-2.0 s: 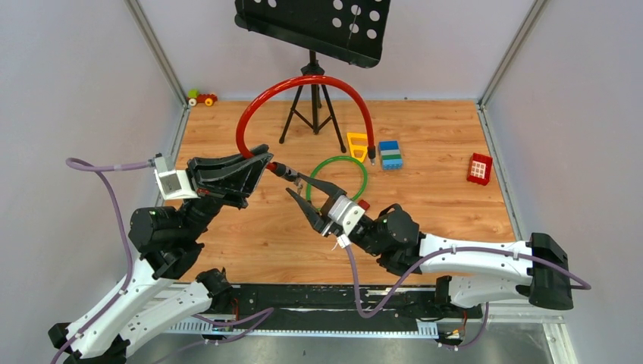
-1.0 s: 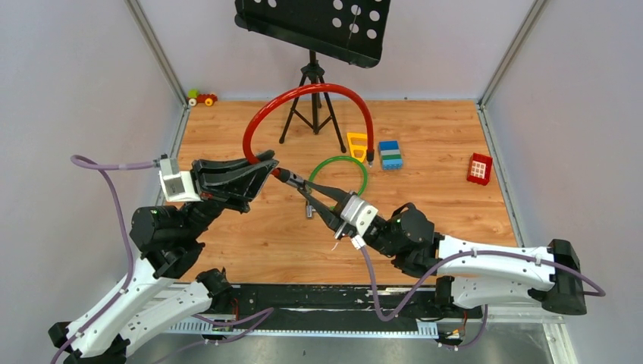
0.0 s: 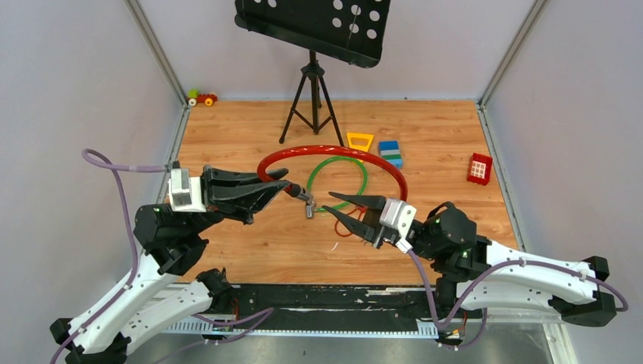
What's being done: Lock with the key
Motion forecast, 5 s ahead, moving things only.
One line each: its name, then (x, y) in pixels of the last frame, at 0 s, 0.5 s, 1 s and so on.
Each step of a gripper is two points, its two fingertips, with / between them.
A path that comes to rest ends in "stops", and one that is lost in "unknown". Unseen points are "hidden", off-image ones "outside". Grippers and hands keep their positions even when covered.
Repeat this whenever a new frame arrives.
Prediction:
red cable lock: (331, 171) (334, 177) (337, 182) (339, 185) (339, 186) (339, 185) (340, 175) (336, 156) (324, 128) (315, 123) (302, 116)
cable lock's silver keys: (309, 202) (313, 207) (317, 213) (318, 216) (318, 220) (313, 211) (317, 202) (319, 193) (319, 185) (316, 187) (305, 185)
robot's left gripper: (289, 176)/(289, 176) (300, 186)/(300, 186) (299, 190)/(299, 190) (298, 192)/(298, 192) (298, 192)/(298, 192) (298, 192)/(298, 192) (299, 185)/(299, 185) (298, 167)/(298, 167) (294, 154)/(294, 154) (295, 156)/(295, 156) (282, 149)/(282, 149)
robot's right gripper: (322, 206)/(327, 195) (316, 214)/(321, 197) (314, 214)/(318, 201) (311, 217)/(314, 203) (312, 220)/(314, 210) (313, 210)/(313, 208) (315, 207)/(316, 205) (317, 189)/(318, 187) (317, 180)/(318, 179) (317, 183)/(325, 172) (310, 184)/(318, 173)

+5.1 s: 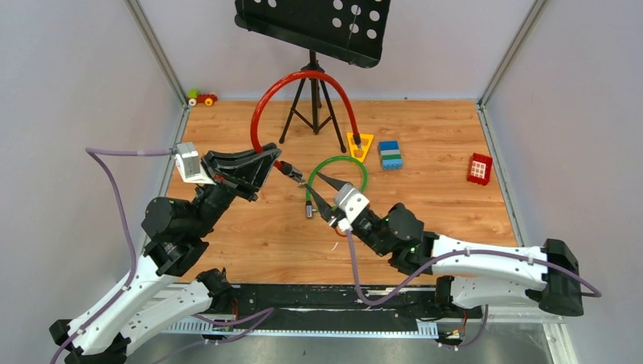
red cable lock: (300, 115) (279, 106) (279, 106) (280, 108) (309, 132) (333, 179) (340, 197) (343, 186) (344, 183) (343, 196) (339, 225)
cable lock's silver keys: (303, 185) (296, 178) (297, 178) (300, 182) (303, 198) (306, 215) (311, 223) (311, 217) stops
robot's left gripper: (278, 146)/(278, 146) (269, 140)/(269, 140) (269, 140)/(269, 140) (272, 144)/(272, 144) (282, 168)/(282, 168) (290, 201)/(290, 201) (294, 215)/(294, 215) (294, 192)/(294, 192) (297, 192)/(297, 192) (297, 190)/(297, 190) (283, 210)/(283, 210)
robot's right gripper: (306, 184)/(314, 174) (292, 180)/(308, 167) (292, 168)/(298, 164) (291, 175)/(292, 173) (291, 194)/(293, 192) (297, 216)/(297, 214) (300, 232)/(300, 226) (300, 227)/(303, 207) (299, 214)/(306, 190) (300, 222)/(307, 192) (323, 235)/(332, 203)

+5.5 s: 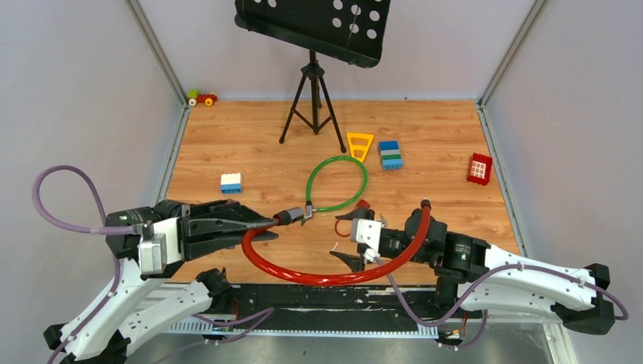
red cable lock: (336, 255) (339, 174) (318, 125) (318, 136) (325, 141) (323, 131) (317, 123) (312, 122) stops
cable lock's silver keys: (304, 216) (289, 173) (273, 167) (272, 171) (278, 176) (292, 180) (301, 182) (302, 183) (300, 185) (297, 186) (295, 186)
robot's left gripper: (278, 230)/(278, 230) (280, 142)/(280, 142) (272, 132)/(272, 132) (271, 139)/(271, 139) (278, 145)/(278, 145) (282, 146)/(282, 146) (280, 146)/(280, 146) (281, 151)/(281, 151) stops
robot's right gripper: (330, 252)/(334, 220) (331, 278)/(333, 251) (331, 274)/(332, 244) (361, 183)/(386, 166) (368, 162)/(371, 160) (357, 135)/(360, 134) (329, 131)/(330, 133) (322, 135)/(323, 137) (321, 133)/(323, 135) (316, 135)/(318, 138) (315, 135)/(317, 136)

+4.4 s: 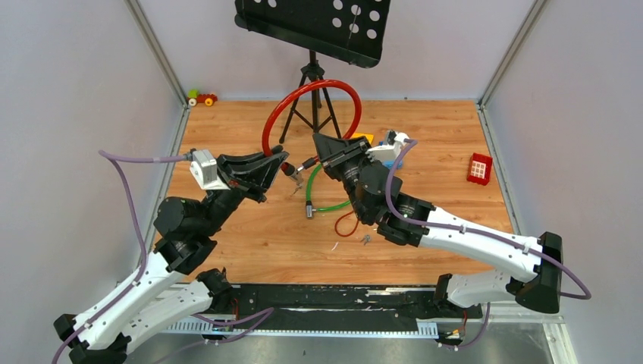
red cable lock: (310, 120) (308, 121) (306, 122) (308, 130) (314, 132) (314, 134) (314, 136) (314, 133) (310, 125) (305, 121) (300, 121)
cable lock's silver keys: (297, 186) (295, 186) (293, 187) (289, 193) (287, 191) (288, 193) (289, 193) (289, 193) (289, 188) (287, 186) (283, 187)
robot's right gripper: (317, 135)/(319, 137) (315, 134)/(317, 136) (310, 142)/(313, 143) (329, 159)/(339, 158) (344, 154)/(356, 153) (353, 156)/(363, 154) (345, 160)/(354, 158) (349, 154)/(352, 154) (331, 147)/(332, 149) (327, 138)/(328, 140) (313, 142)/(314, 145)

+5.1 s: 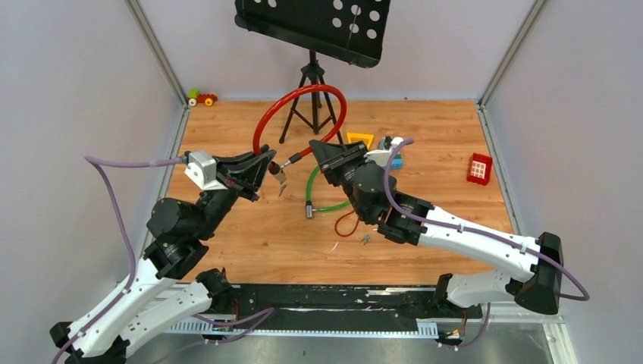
red cable lock: (299, 121) (297, 122) (297, 123) (300, 125) (310, 132) (313, 139) (319, 143) (328, 148) (326, 156) (338, 153) (352, 148)
cable lock's silver keys: (282, 187) (278, 187) (277, 187) (281, 187) (285, 193) (287, 199) (291, 201) (294, 202) (280, 210) (290, 207) (302, 203)
robot's left gripper: (273, 148)/(273, 148) (272, 147)/(272, 147) (270, 146)/(270, 146) (272, 147)/(272, 147) (275, 154)/(275, 154) (293, 160)/(293, 160) (298, 163)/(298, 163) (303, 167)/(303, 167) (299, 162)/(305, 170) (296, 165)/(306, 178) (300, 178)/(309, 193)
robot's right gripper: (313, 143)/(314, 145) (310, 146)/(311, 149) (309, 150)/(310, 153) (310, 151)/(312, 153) (356, 147)/(375, 146) (350, 155)/(370, 143) (292, 156)/(307, 153) (284, 152)/(294, 150) (285, 156)/(287, 155) (297, 153)/(300, 152) (304, 150)/(307, 149)

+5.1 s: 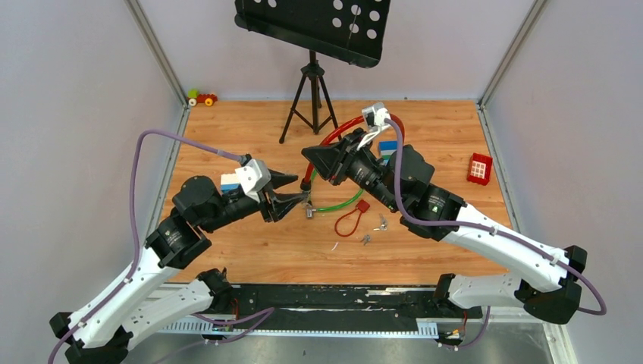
red cable lock: (354, 147) (352, 150) (349, 152) (350, 151) (352, 153) (353, 156) (352, 173) (331, 189) (311, 200) stops
cable lock's silver keys: (304, 202) (307, 213) (305, 216) (305, 215) (307, 213) (308, 211) (298, 206) (270, 228) (245, 250) stops
robot's left gripper: (300, 179)/(308, 194) (305, 192)/(310, 209) (306, 187)/(312, 204) (312, 189)/(315, 197) (313, 190)/(316, 198) (317, 191)/(317, 193) (308, 174)/(310, 177) (302, 164)/(302, 164) (293, 161)/(304, 169) (277, 164)/(303, 174) (279, 169)/(307, 178)
robot's right gripper: (304, 150)/(307, 149) (300, 160)/(303, 158) (299, 164)/(301, 162) (301, 164)/(304, 162) (301, 164)/(304, 162) (301, 167)/(307, 161) (313, 180)/(328, 158) (320, 184)/(334, 165) (328, 179)/(348, 168) (324, 188)/(344, 178) (318, 200)/(340, 190)

